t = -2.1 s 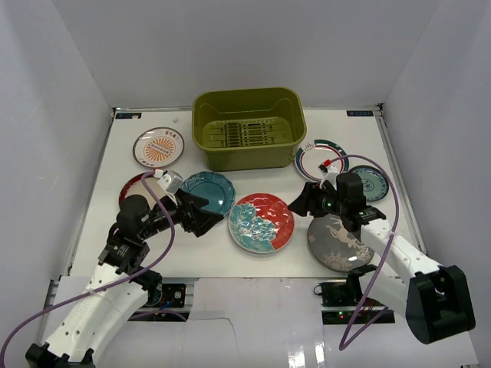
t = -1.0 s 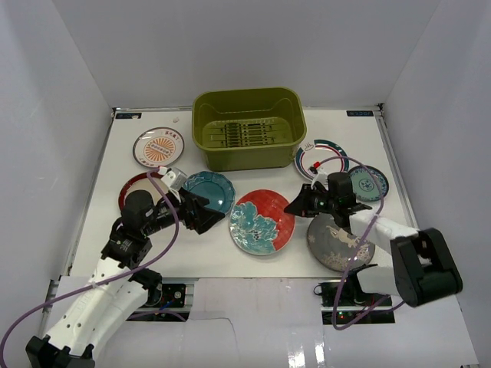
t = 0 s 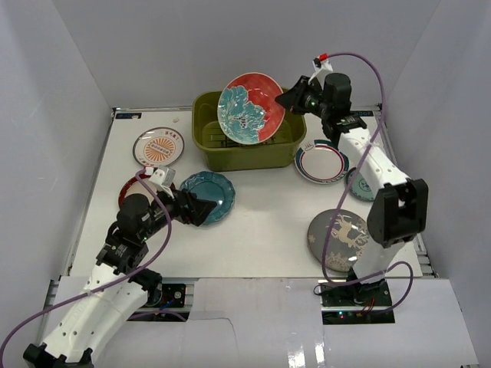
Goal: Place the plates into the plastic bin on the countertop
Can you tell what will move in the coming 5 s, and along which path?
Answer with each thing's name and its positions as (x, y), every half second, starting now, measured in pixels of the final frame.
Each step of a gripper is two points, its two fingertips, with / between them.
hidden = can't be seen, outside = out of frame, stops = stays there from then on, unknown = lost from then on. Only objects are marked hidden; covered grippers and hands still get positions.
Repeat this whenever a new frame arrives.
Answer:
red and teal floral plate: (252, 108) (247, 119) (242, 131) (239, 139) stops
grey reindeer plate: (341, 240) (341, 240) (341, 240) (341, 240) (341, 240) (332, 242) (313, 247) (287, 227) (265, 191) (258, 159) (252, 126)
robot's left gripper: (197, 194)/(216, 202) (201, 197)/(219, 204) (217, 211)/(232, 214) (252, 230)/(267, 233) (287, 235)/(303, 239) (307, 230)/(319, 233) (310, 231)/(310, 231) (254, 220)/(254, 220) (237, 201)/(237, 201) (229, 197)/(242, 197) (179, 182)/(203, 186)
robot's right gripper: (277, 98)/(277, 98) (266, 116)/(267, 116) (258, 126)/(270, 126) (251, 115)/(273, 112) (289, 153)/(297, 150) (298, 182)/(308, 179) (299, 188)/(312, 183) (293, 202)/(311, 198) (290, 215)/(305, 213) (286, 204)/(286, 204) (275, 129)/(275, 129)

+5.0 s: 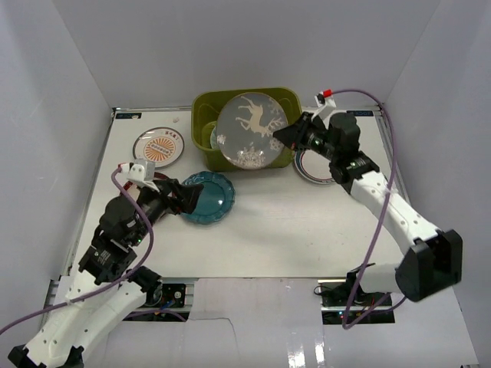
teal scalloped plate: (206, 198) (206, 198) (206, 198) (206, 198) (206, 198) (206, 198) (211, 201) (232, 209) (244, 110) (242, 115) (243, 127)
robot's left gripper: (180, 179)/(203, 184) (181, 190)/(205, 194) (181, 189)/(205, 193) (180, 189)/(204, 192) (178, 188)/(202, 190) (177, 188)/(202, 190) (177, 188)/(201, 190) (174, 187)/(199, 188) (177, 190)/(200, 186) (170, 211)/(189, 196) (150, 238)/(161, 216)
robot's right gripper: (275, 132)/(276, 132) (266, 110)/(266, 110) (259, 125)/(270, 129) (261, 125)/(282, 126) (261, 158)/(267, 157) (233, 201)/(243, 206) (231, 198)/(231, 199) (256, 207)/(257, 207) (274, 102)/(274, 103) (262, 109)/(263, 109) (262, 121)/(264, 122)

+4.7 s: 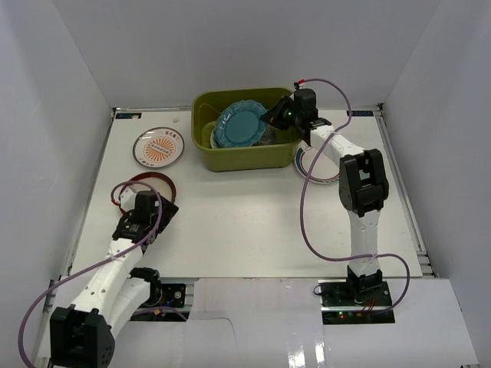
teal scalloped plate: (242, 124) (244, 130) (245, 134) stops
cream plate with dark red rim: (147, 197) (147, 197) (147, 196) (148, 196) (170, 197) (209, 208) (228, 214) (233, 181) (242, 122) (247, 115) (250, 127)
robot's left gripper: (158, 227)/(173, 208) (147, 233)/(155, 211) (146, 223)/(150, 209) (146, 220)/(147, 217) (153, 217)/(154, 214) (189, 213)/(190, 211) (203, 211)/(204, 210) (183, 176)/(195, 170) (153, 176)/(165, 159) (149, 185)/(156, 166) (146, 168)/(151, 156)
robot's right gripper: (262, 117)/(263, 118) (258, 118)/(271, 126) (264, 103)/(281, 109) (271, 104)/(287, 109) (257, 156)/(271, 156) (253, 205)/(267, 207) (252, 209)/(260, 211) (258, 194)/(259, 194) (277, 95)/(278, 95) (271, 120)/(272, 120) (268, 119)/(275, 122)

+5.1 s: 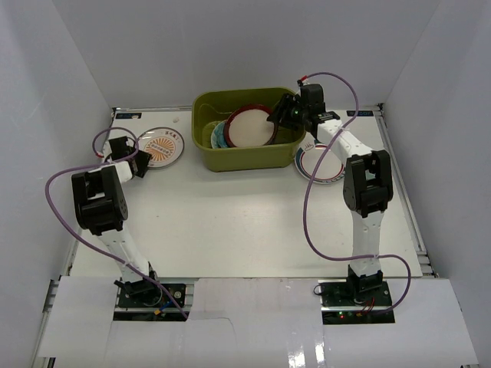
white plate with orange sunburst: (159, 147) (160, 145) (159, 97) (227, 117) (253, 127) (252, 131) (249, 133) (249, 133) (249, 133) hidden hidden
white plate with green and red rim: (321, 161) (321, 161) (321, 161) (321, 161) (321, 161) (321, 159) (333, 135) (349, 88) (280, 110) (249, 128) (247, 130)
robot's left gripper: (146, 167)/(150, 158) (146, 159)/(146, 157) (134, 120)/(134, 119) (217, 118)/(218, 117) (233, 123)/(234, 122) (223, 133)/(240, 125) (215, 95)/(234, 91) (204, 133)/(223, 133) (224, 201)/(239, 202) (253, 226)/(270, 230) (293, 217)/(312, 221)
robot's right gripper: (267, 119)/(277, 123) (279, 98)/(296, 103) (341, 161)/(343, 164) (336, 177)/(343, 188) (332, 176)/(337, 189) (330, 174)/(331, 178) (344, 153)/(344, 153) (364, 102)/(365, 103) (275, 109)/(276, 109) (264, 120)/(281, 126) (333, 105)/(343, 110)

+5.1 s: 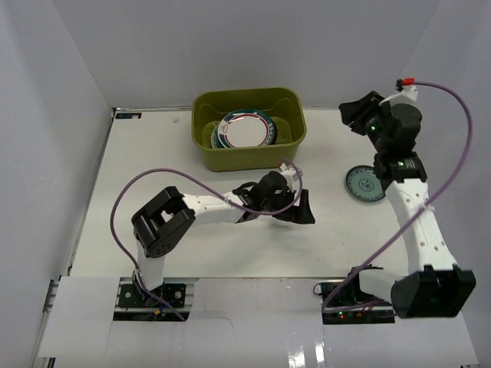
small blue patterned plate: (367, 183) (367, 183) (367, 183) (367, 183) (367, 184) (366, 186) (352, 197) (265, 103) (248, 120) (246, 132) (245, 133)
robot's left gripper: (296, 217)/(314, 221) (329, 207)/(346, 208) (339, 189)/(350, 187) (339, 180)/(345, 177) (344, 182)/(348, 180) (346, 185)/(346, 185) (329, 193)/(329, 193) (249, 106)/(249, 106) (227, 118)/(227, 118) (220, 132)/(238, 123) (211, 102)/(229, 98)
robot's right gripper: (340, 105)/(348, 109) (342, 125)/(346, 125) (335, 149)/(341, 148) (328, 157)/(333, 156) (322, 161)/(328, 160) (322, 168)/(327, 167) (338, 160)/(343, 159) (344, 157)/(351, 156) (329, 154)/(335, 154) (326, 154)/(331, 154) (323, 153)/(342, 154)

